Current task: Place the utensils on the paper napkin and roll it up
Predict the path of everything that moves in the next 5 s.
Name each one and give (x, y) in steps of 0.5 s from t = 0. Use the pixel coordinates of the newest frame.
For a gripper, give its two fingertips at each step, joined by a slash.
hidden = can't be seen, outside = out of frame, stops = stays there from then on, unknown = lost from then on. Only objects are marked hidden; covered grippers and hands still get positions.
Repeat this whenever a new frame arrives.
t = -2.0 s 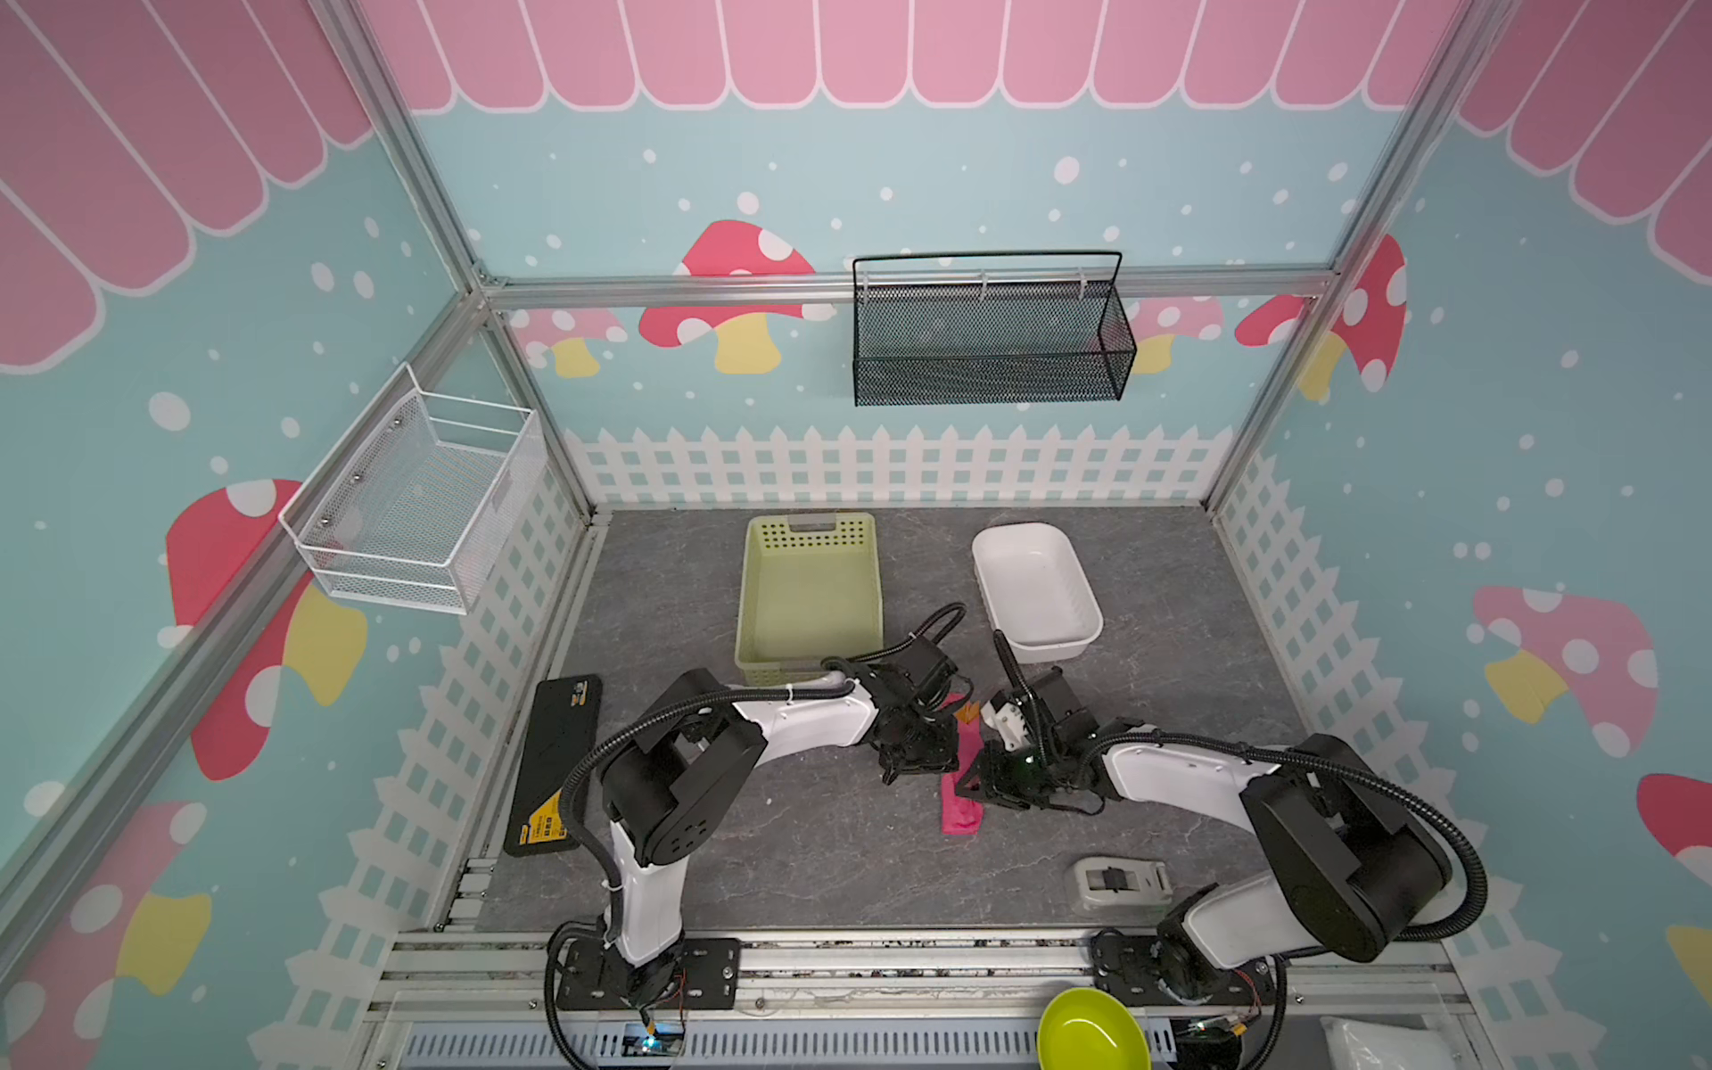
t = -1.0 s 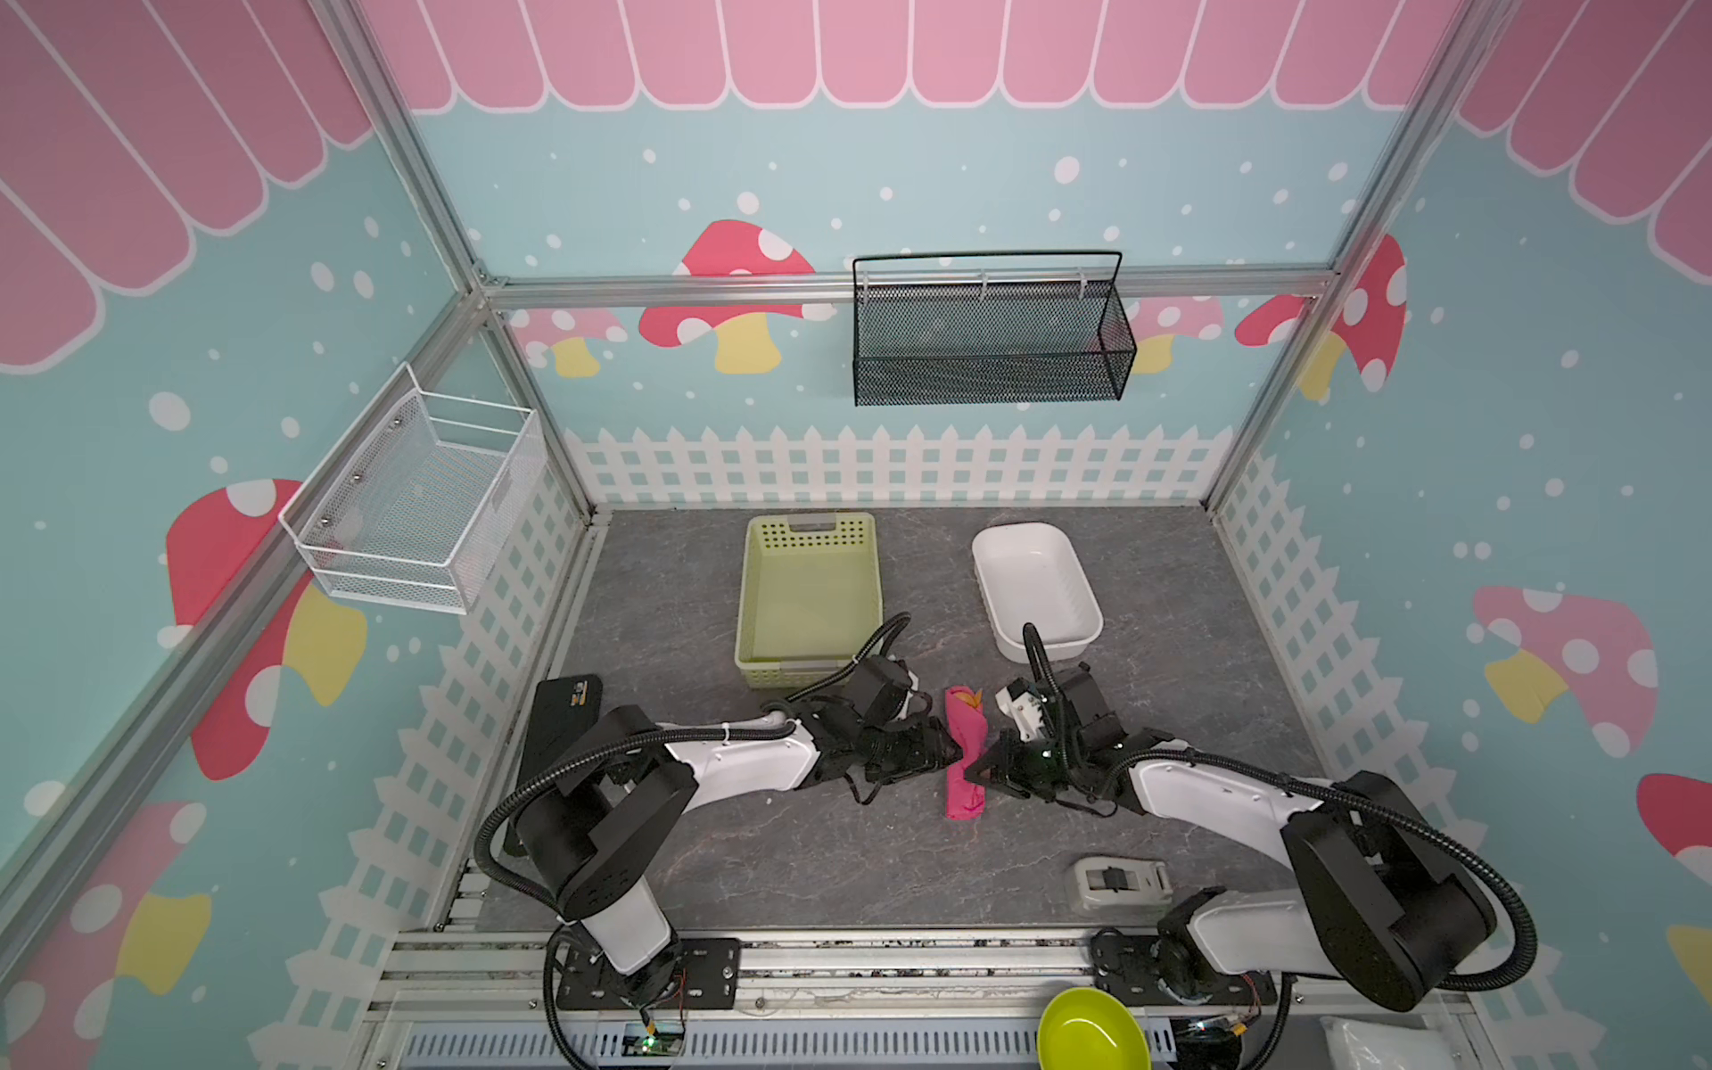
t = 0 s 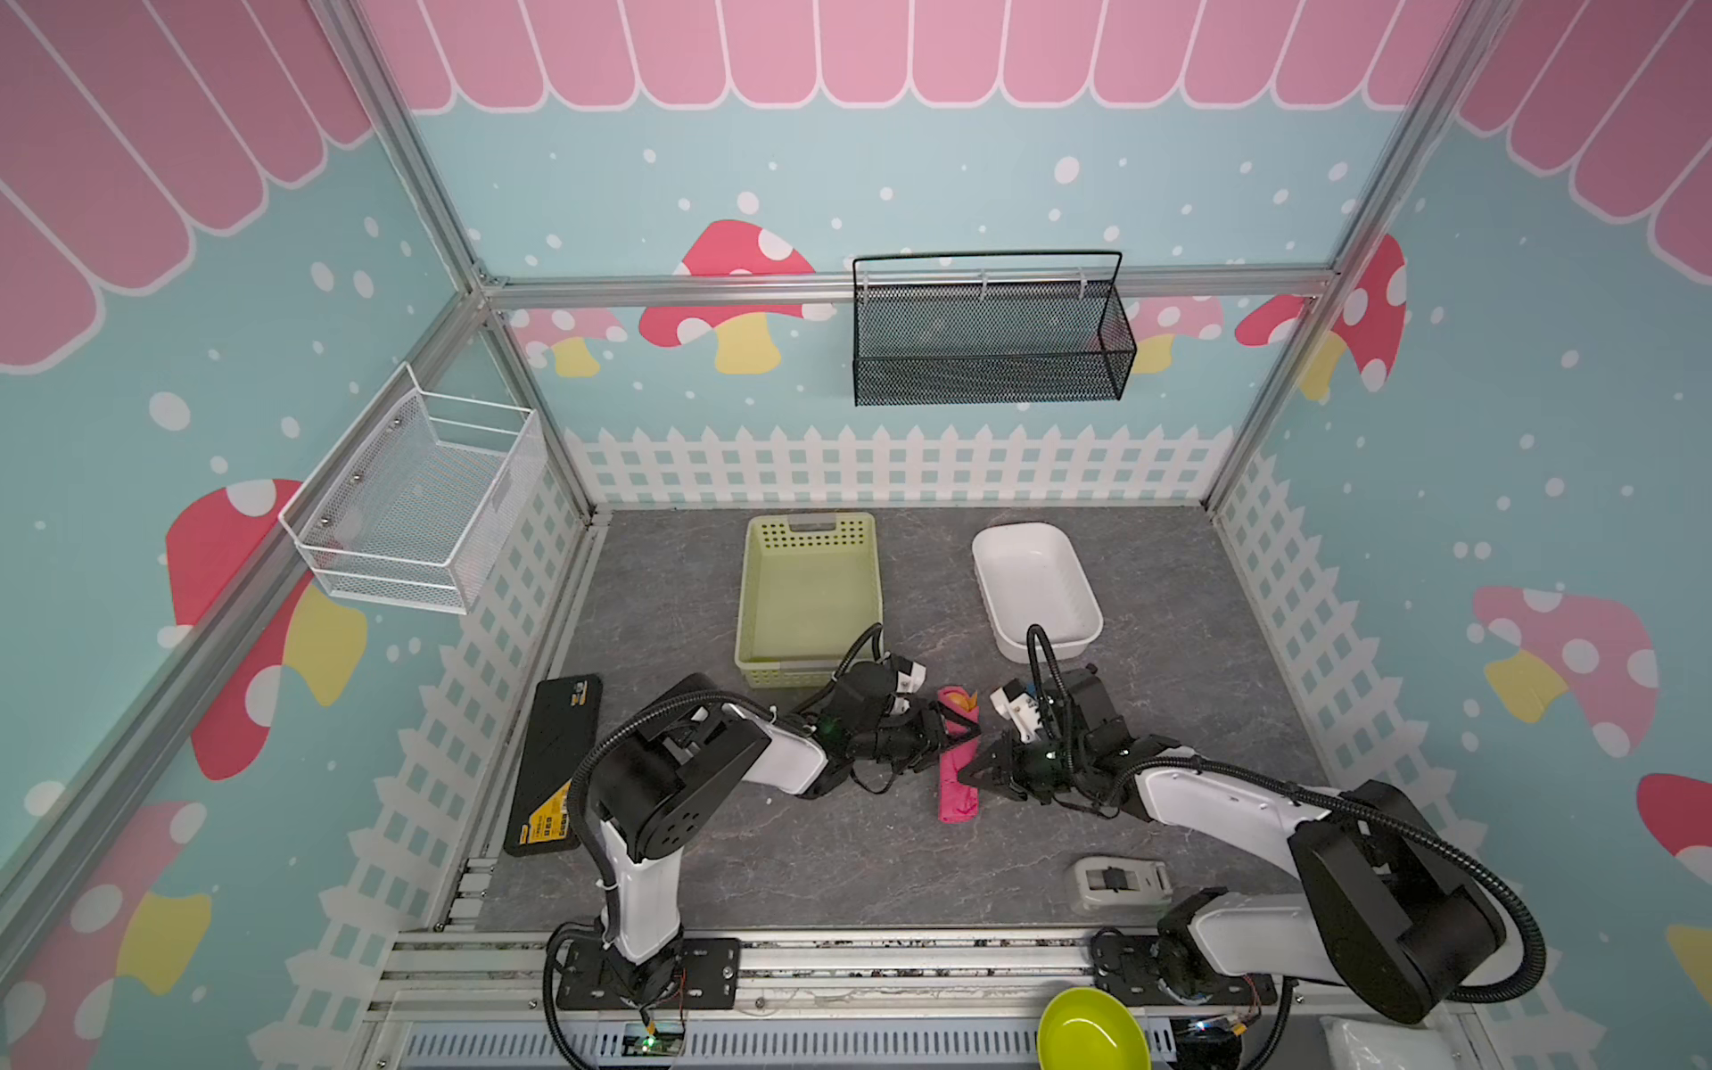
pink napkin roll with orange utensils: (958, 754) (960, 746) (963, 698) (968, 621) (973, 578) (967, 570) (963, 570) (963, 577) (983, 570) stops
robot's left gripper: (963, 745)/(979, 732) (970, 738)/(978, 731) (963, 685)/(970, 681) (960, 590)/(967, 590) (971, 553)/(975, 554) (968, 553)/(972, 554) (960, 553)/(965, 553) (951, 554)/(966, 556) (932, 553)/(958, 565) (947, 580)/(966, 607) (968, 580)/(983, 608)
robot's right gripper: (960, 777)/(960, 777) (960, 773)/(961, 773) (973, 732)/(983, 737) (1007, 650)/(1026, 643) (985, 633)/(995, 610) (960, 642)/(960, 617) (960, 637)/(962, 622) (959, 626)/(959, 624) (979, 612)/(979, 611) (988, 612)/(988, 611) (987, 640)/(987, 639)

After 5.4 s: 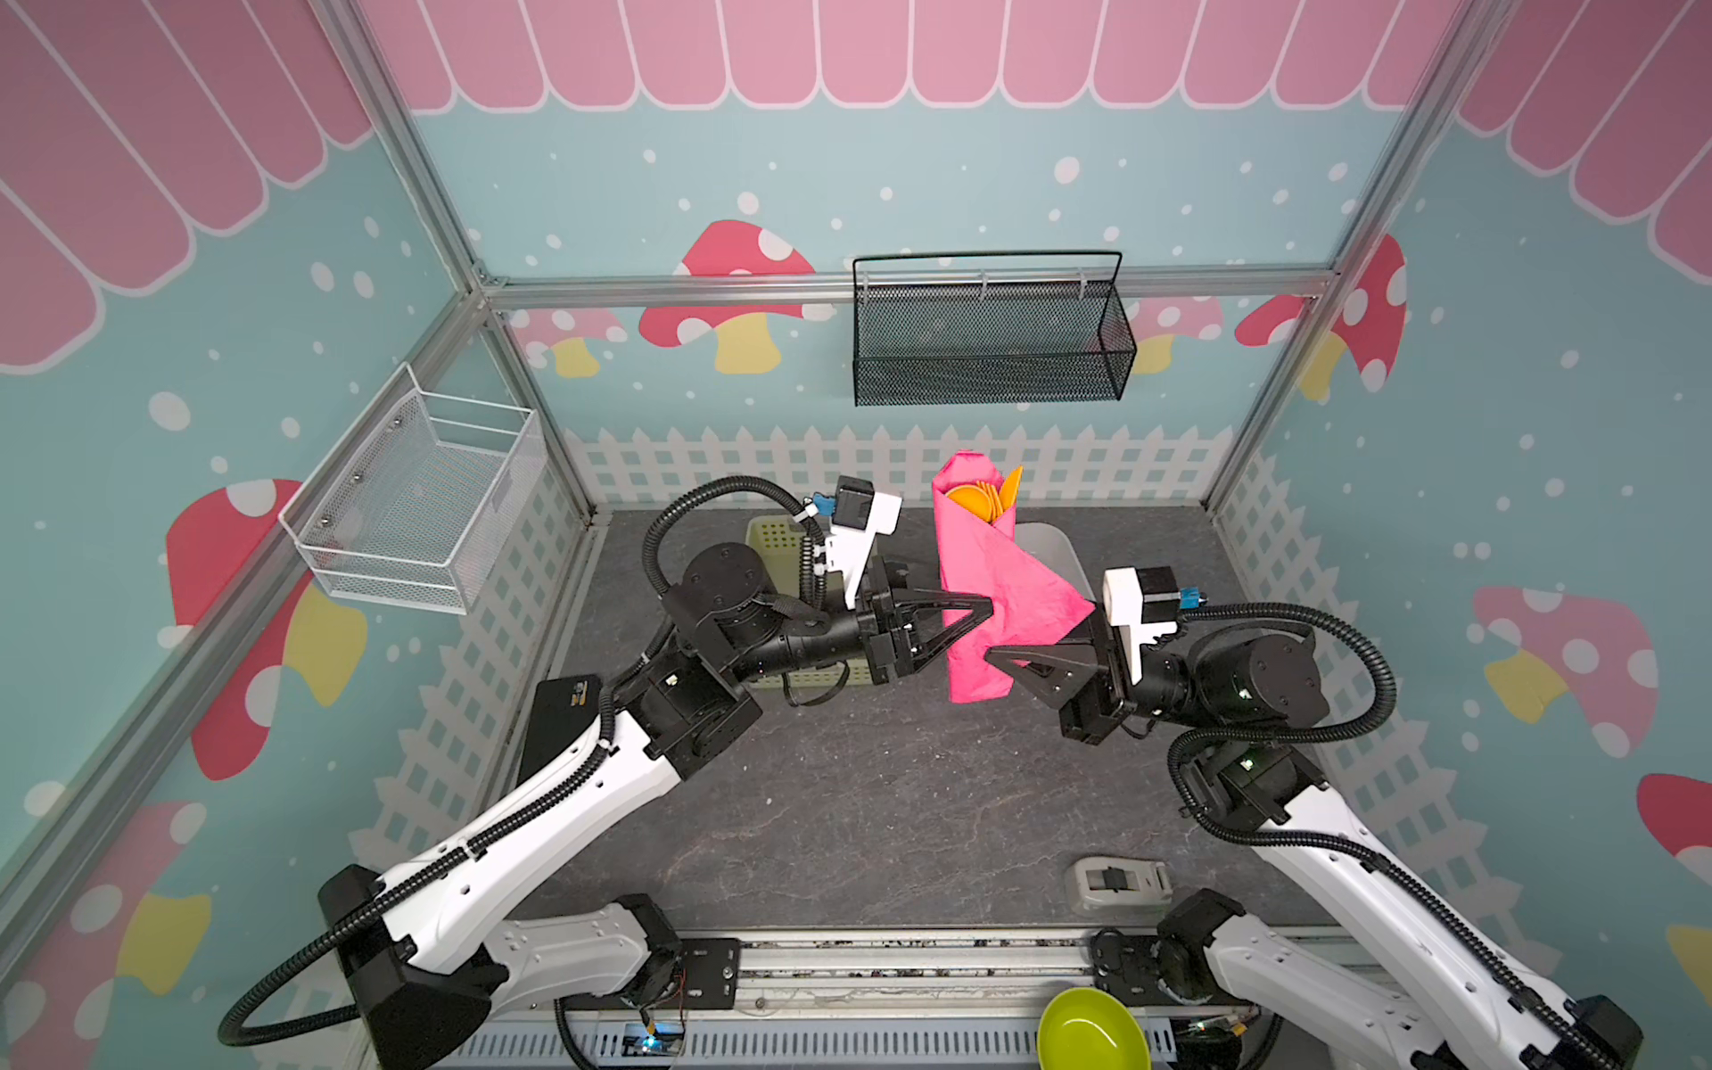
pink napkin roll with orange utensils: (995, 578) (994, 577) (993, 576) (992, 575) (982, 565) (971, 556) (960, 546) (960, 550) (976, 557) (988, 574) (988, 583)
robot's left gripper: (979, 583)/(991, 607) (987, 586)/(997, 606) (992, 593)/(995, 600) (987, 586)/(989, 591) (979, 574)/(982, 577) (962, 562)/(965, 564) (957, 553)/(960, 555) (950, 551)/(954, 553) (943, 557)/(971, 575) (960, 590)/(976, 622) (973, 598)/(983, 623)
robot's right gripper: (988, 648)/(988, 646) (983, 651)/(983, 649) (981, 648)/(981, 646) (1004, 645)/(1006, 614) (975, 645)/(976, 619) (959, 655)/(959, 630) (949, 645)/(951, 624) (942, 630)/(944, 621) (964, 631)/(964, 629) (979, 661)/(979, 659) (971, 680)/(971, 678)

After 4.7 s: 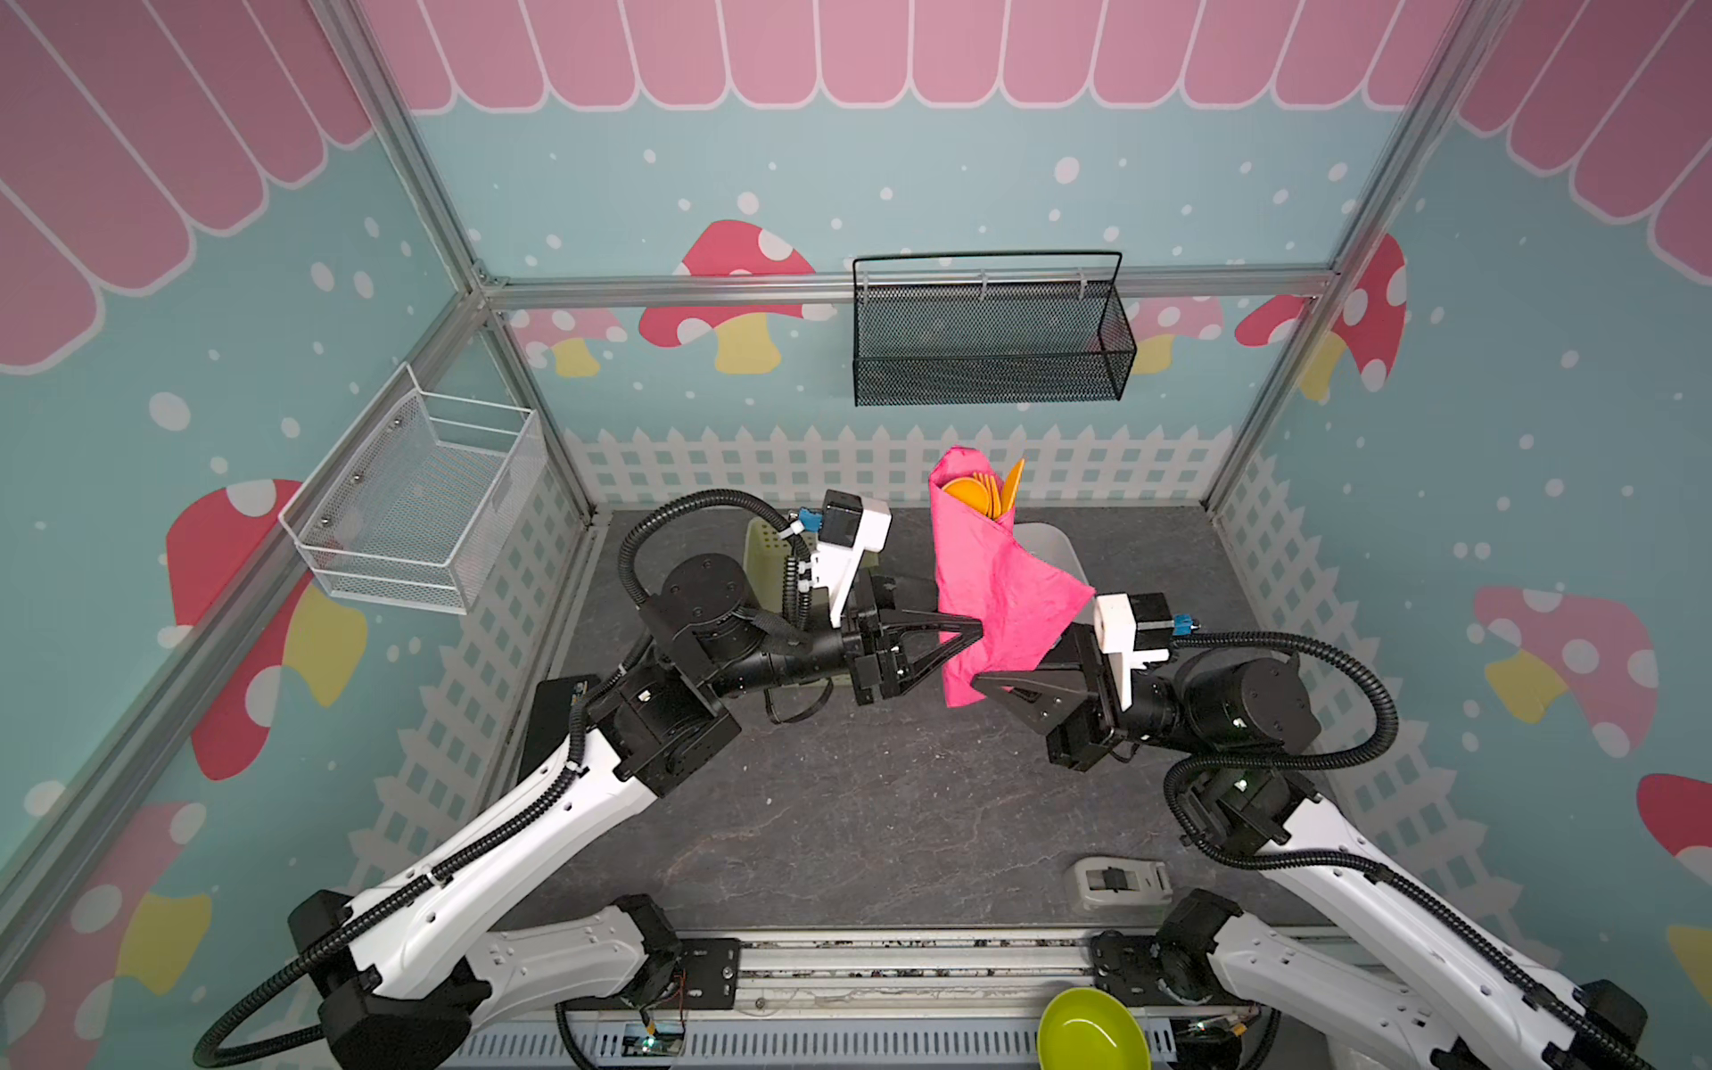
pink napkin roll with orange utensils: (992, 580) (985, 585) (977, 589) (968, 583) (937, 565) (927, 564) (936, 578) (942, 584) (949, 587) (959, 592) (965, 587)
robot's left gripper: (967, 598)/(980, 627) (975, 599)/(982, 621) (974, 596)/(981, 616) (971, 597)/(974, 605) (938, 572)/(942, 576) (934, 579)/(938, 583) (952, 600)/(955, 604) (958, 603)/(960, 607) (971, 608)/(973, 612) stops
robot's right gripper: (975, 674)/(975, 672) (970, 679)/(970, 678) (966, 683)/(966, 681) (963, 676)/(962, 674) (991, 650)/(999, 618) (983, 635)/(989, 602) (961, 631)/(968, 599) (959, 632)/(966, 601) (956, 645)/(960, 614) (954, 646)/(956, 620) (956, 640)/(956, 631)

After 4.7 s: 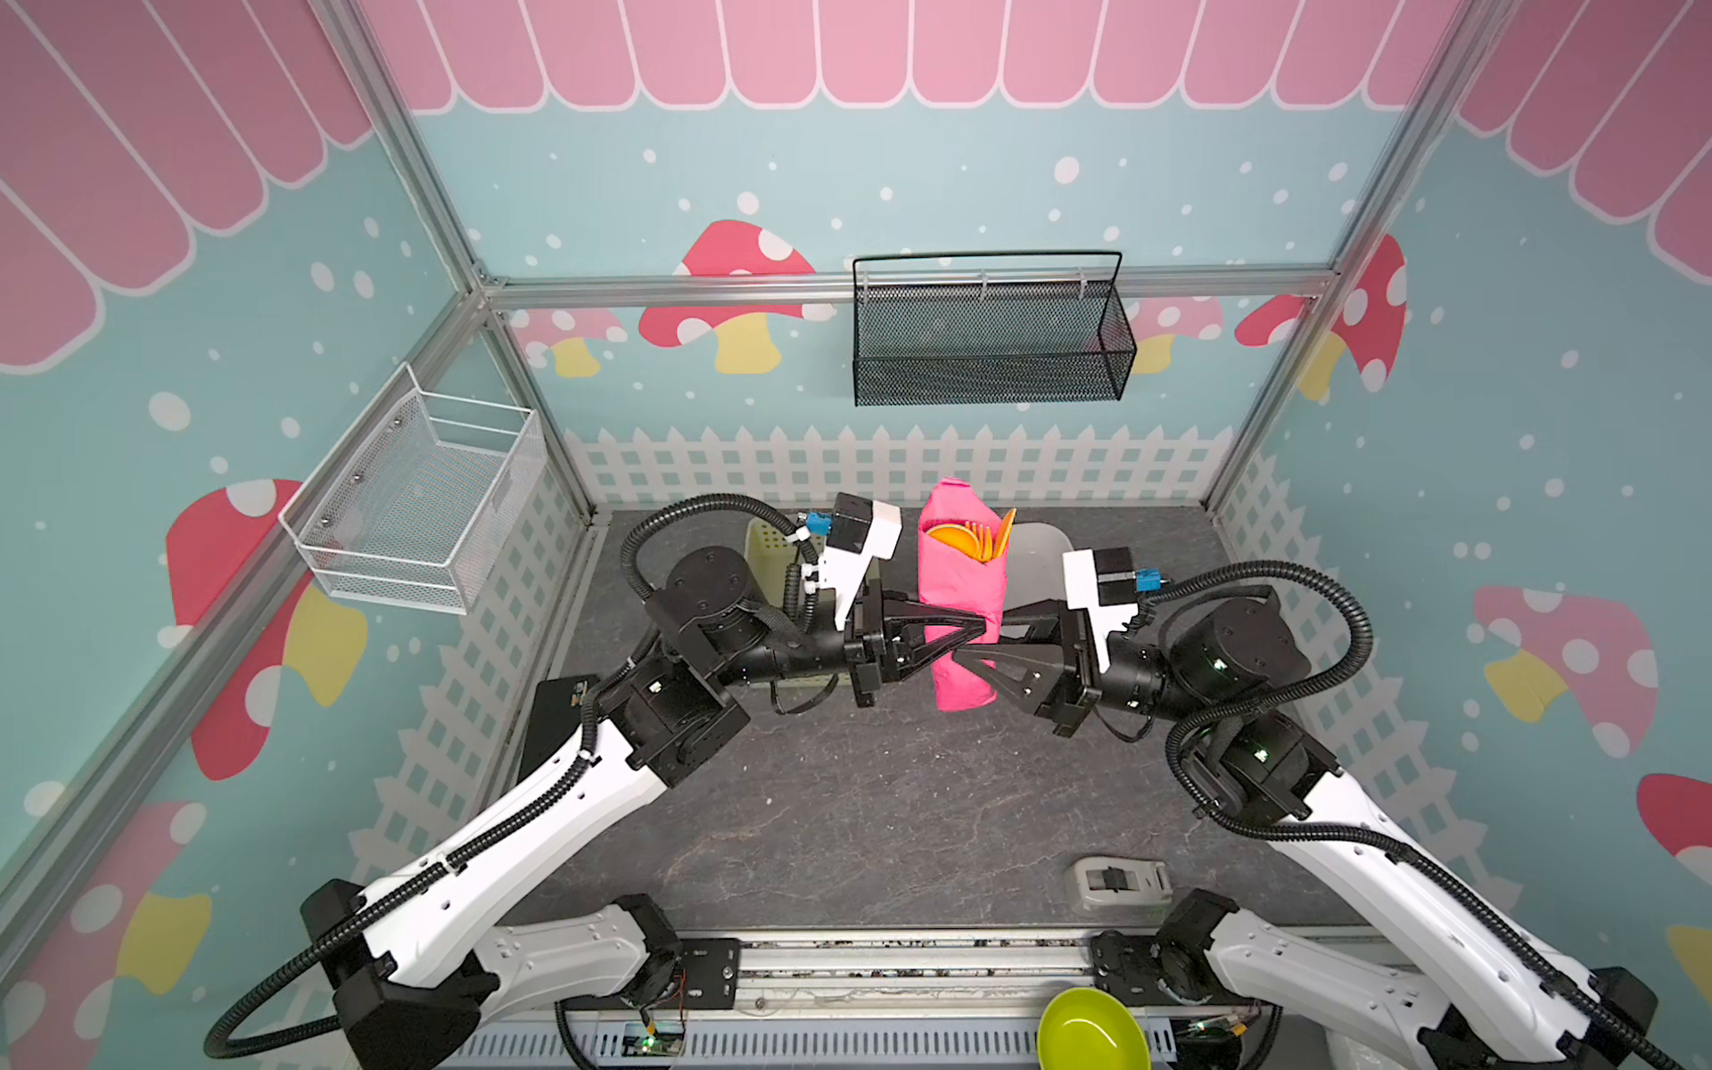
robot's left gripper: (984, 620)/(984, 625) (959, 596)/(971, 628) (950, 588)/(970, 647) (989, 617)/(993, 671) (990, 636)/(990, 661) (982, 635)/(983, 643) (978, 628)/(978, 633) (976, 623)/(979, 640) (975, 632)/(982, 665) (965, 639)/(969, 667) (966, 645)/(967, 654)
robot's right gripper: (955, 647)/(957, 625) (960, 633)/(961, 625) (969, 648)/(969, 639) (960, 678)/(958, 668) (956, 674)/(954, 664) (954, 665)/(954, 655) (966, 672)/(966, 646) stops

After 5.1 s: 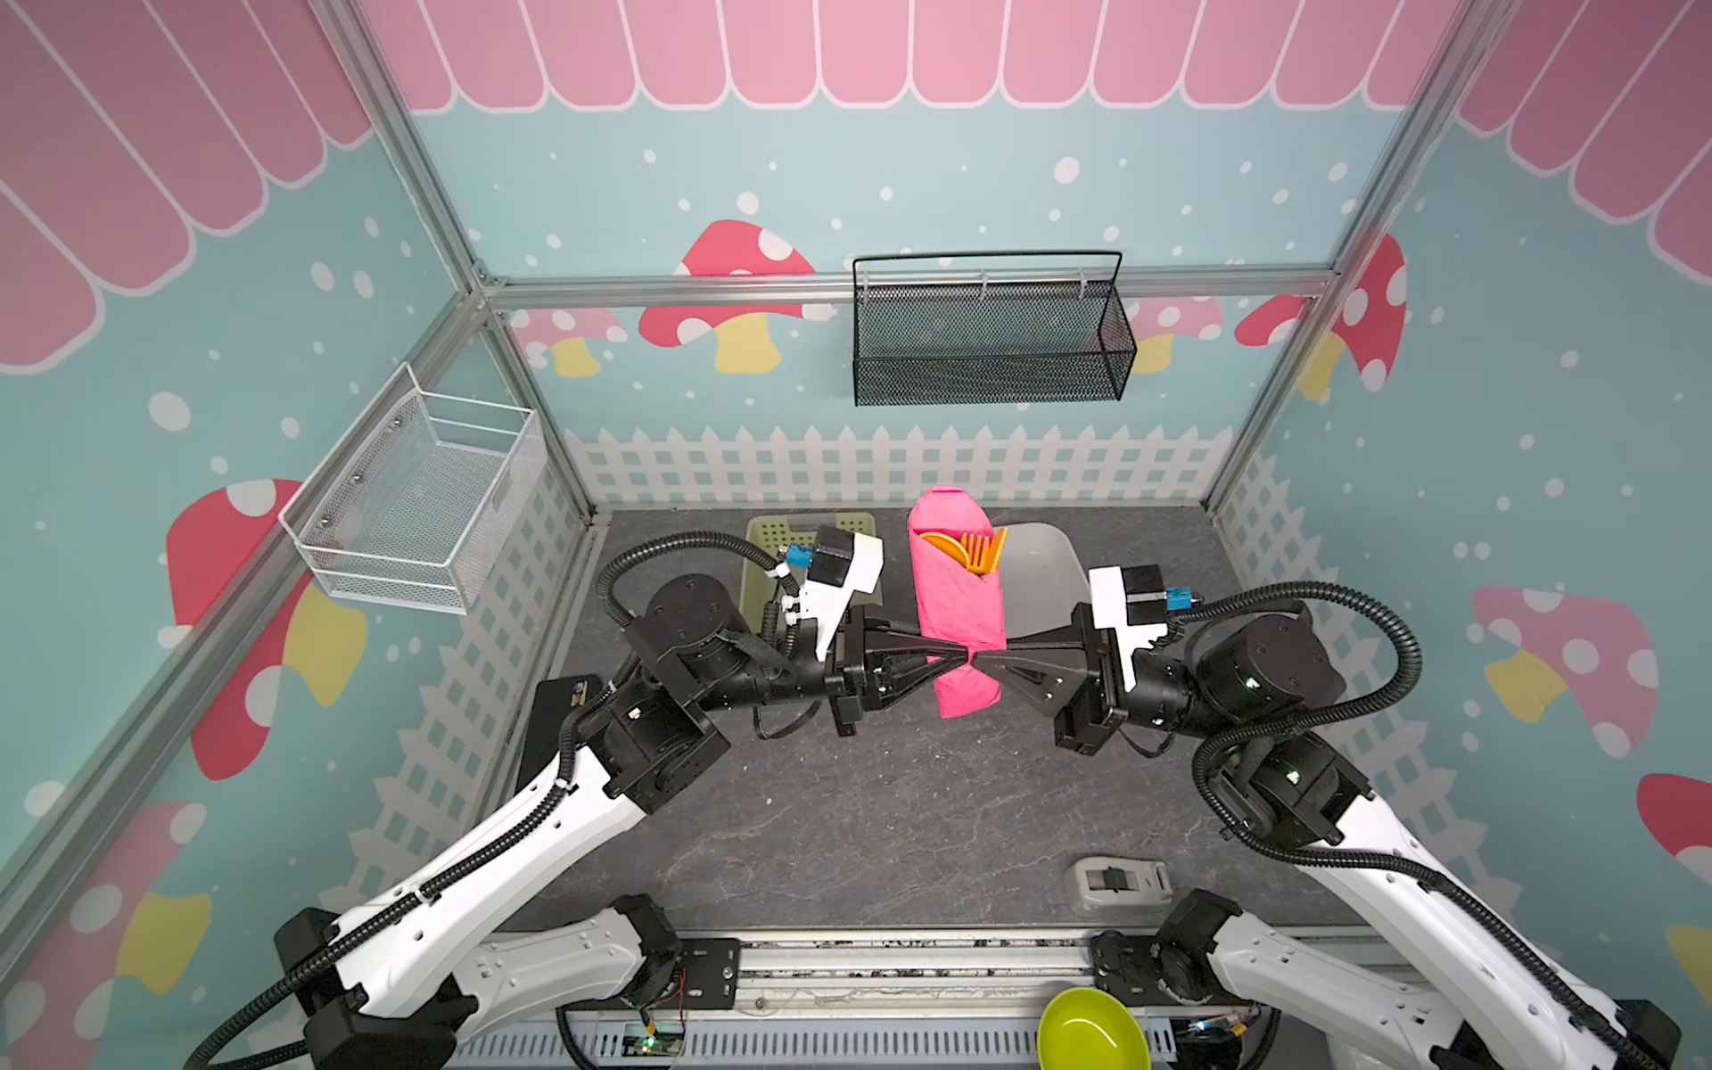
pink napkin roll with orange utensils: (958, 602) (935, 585) (883, 568) (829, 569) (819, 574) (831, 585) (843, 597) stops
robot's left gripper: (966, 646)/(967, 653) (951, 634)/(952, 638) (884, 597)/(886, 599) (827, 593)/(830, 593) (815, 584)/(818, 583) (833, 591)/(835, 590) (843, 604)/(844, 603) (846, 606)/(847, 605) (846, 607)/(848, 606) (842, 614)/(848, 610) (832, 612)/(846, 606)
robot's right gripper: (975, 652)/(975, 650) (989, 655)/(993, 622) (971, 633)/(984, 610) (964, 636)/(978, 615) (966, 640)/(981, 618) (966, 647)/(981, 627) stops

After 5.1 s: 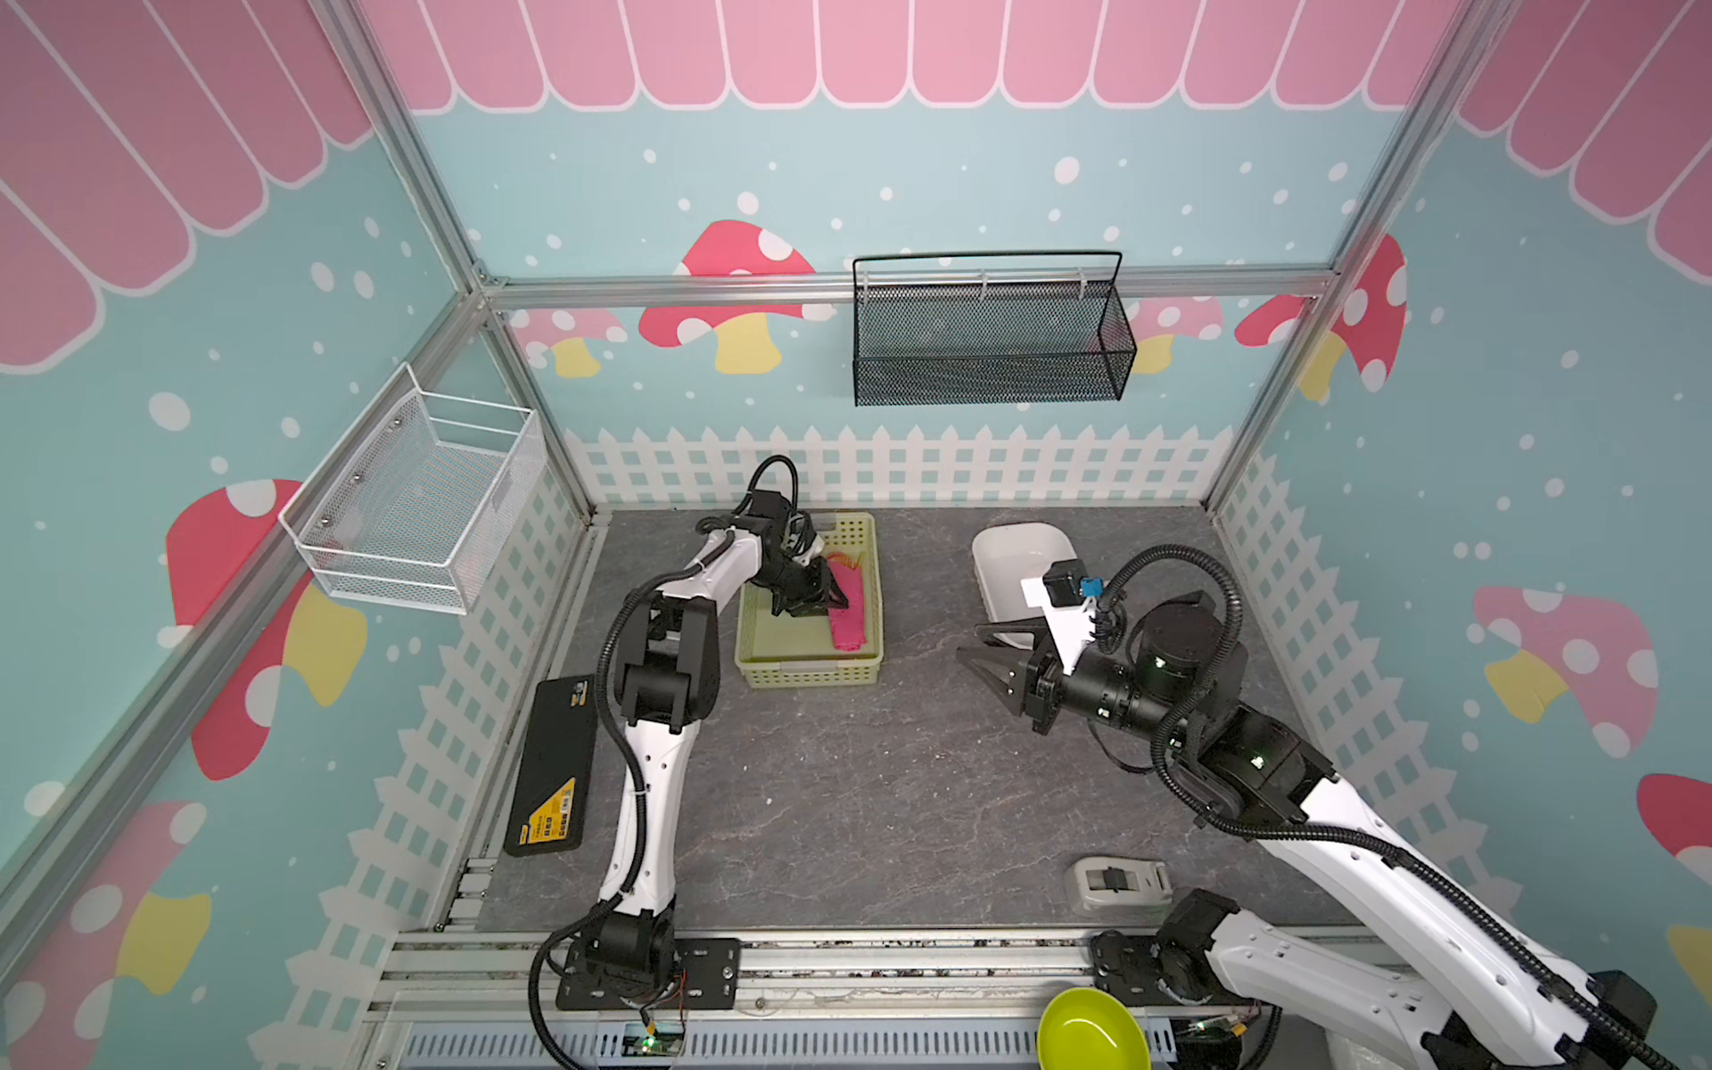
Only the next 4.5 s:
robot's left gripper: (830, 611)/(844, 605) (822, 602)/(837, 596) (825, 596)/(836, 592) (825, 590)/(836, 586) (817, 575)/(834, 571) (778, 565)/(820, 561) (681, 607)/(747, 595) (644, 676)/(710, 662) (643, 645)/(708, 633) (662, 633)/(725, 627)
robot's right gripper: (959, 650)/(974, 631) (966, 650)/(981, 630) (967, 650)/(982, 630) (969, 651)/(984, 631) (972, 641)/(993, 621) (1024, 597)/(1065, 579) (1069, 603)/(1137, 593) (1128, 647)/(1198, 654) (1132, 656)/(1202, 666) (1114, 651)/(1180, 651)

